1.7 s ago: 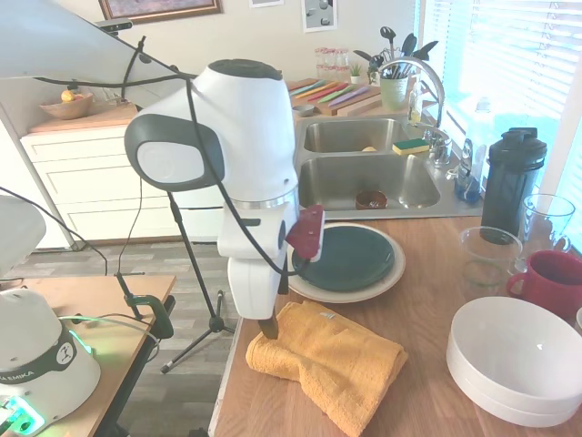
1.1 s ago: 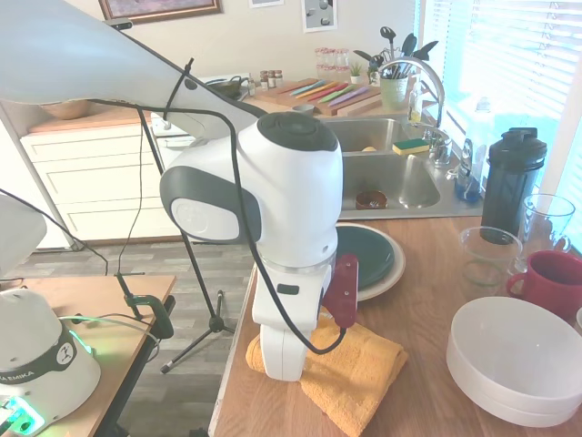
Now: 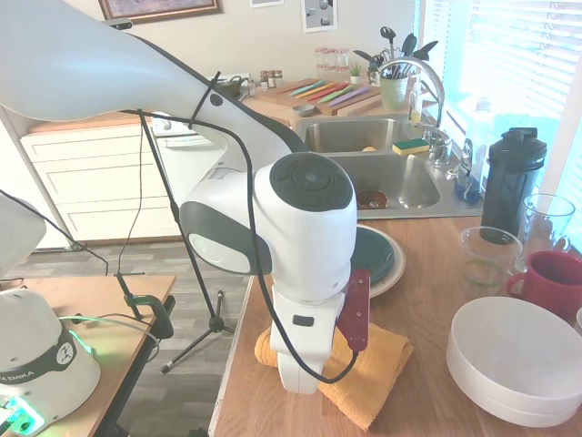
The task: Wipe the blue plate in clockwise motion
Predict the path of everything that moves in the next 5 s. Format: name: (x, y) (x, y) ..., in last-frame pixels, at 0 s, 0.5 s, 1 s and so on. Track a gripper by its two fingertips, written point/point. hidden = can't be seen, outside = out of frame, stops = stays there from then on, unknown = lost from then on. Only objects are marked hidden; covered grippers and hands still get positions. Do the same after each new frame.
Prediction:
yellow towel: (335, 358) (336, 355) (338, 354) (338, 352) (326, 316) (320, 267) (318, 243) (315, 249) (316, 243) (327, 239) (352, 244)
gripper: (306, 371)/(313, 322) (307, 370)/(314, 327) (309, 361)/(312, 342) (313, 356)/(313, 353) (301, 295)/(301, 295) (303, 216)/(303, 216) (304, 238)/(304, 238) (300, 225)/(300, 225) (302, 243)/(302, 243) (312, 231)/(312, 231) (352, 235)/(352, 235)

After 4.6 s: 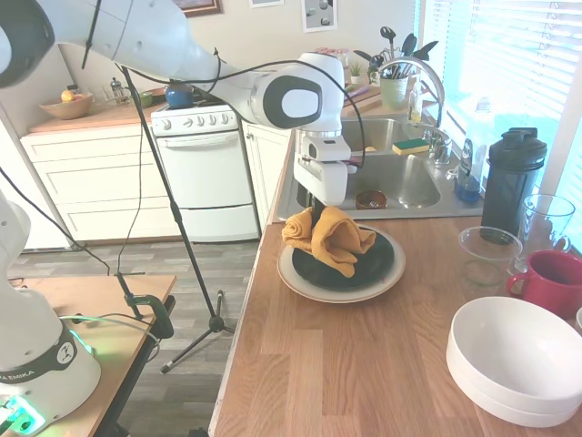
yellow towel: (329, 238) (352, 247) (356, 260) (333, 255) (319, 245) (330, 243) (349, 249) (352, 250) (341, 241) (331, 232) (328, 276)
dark blue plate: (343, 259) (342, 259) (341, 259) (335, 258) stops
large cream plate: (341, 262) (341, 262) (341, 262) (340, 262) (334, 262) (328, 262) stops
gripper: (318, 230)/(318, 230) (359, 238)/(359, 238) (355, 251)/(355, 251) (311, 246)/(311, 246) (296, 235)/(296, 235) (315, 234)/(315, 234) (339, 238)/(339, 238) (335, 238)/(335, 238) (322, 222)/(322, 222) (312, 202)/(312, 202) (311, 257)/(311, 257)

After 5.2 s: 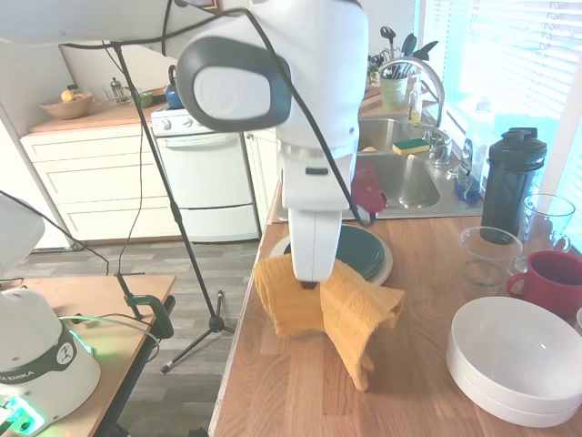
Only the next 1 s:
yellow towel: (329, 308) (325, 347) (316, 356)
gripper: (310, 284)/(310, 284) (297, 328)/(297, 328) (289, 347)/(289, 347)

